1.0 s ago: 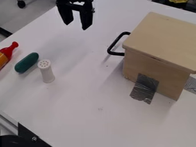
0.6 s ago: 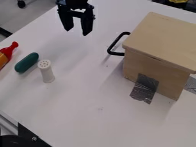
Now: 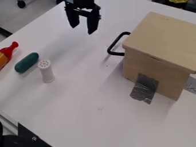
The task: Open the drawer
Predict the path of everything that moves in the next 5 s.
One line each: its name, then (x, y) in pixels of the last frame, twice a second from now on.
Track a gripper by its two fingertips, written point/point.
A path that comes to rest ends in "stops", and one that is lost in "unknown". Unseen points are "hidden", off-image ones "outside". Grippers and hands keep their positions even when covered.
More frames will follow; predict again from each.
wooden drawer with red front and black handle: (160, 54) (160, 54) (160, 54) (160, 54) (160, 54) (159, 54) (156, 52) (147, 48) (140, 45) (137, 44) (135, 44)
black robot gripper: (73, 28)/(90, 34) (81, 29)/(98, 35) (88, 30)/(105, 36) (94, 33)/(112, 39) (101, 36)/(119, 42) (104, 39)/(118, 44) (105, 42)/(112, 44) (99, 38)/(103, 40) (93, 35)/(97, 36) (90, 34)/(94, 35) (89, 35)/(92, 36)

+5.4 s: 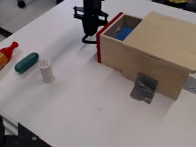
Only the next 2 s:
black robot gripper: (87, 35)/(91, 36) (87, 35)/(91, 36) (87, 35)/(90, 36) (85, 35)/(89, 36) (83, 34)/(87, 36)

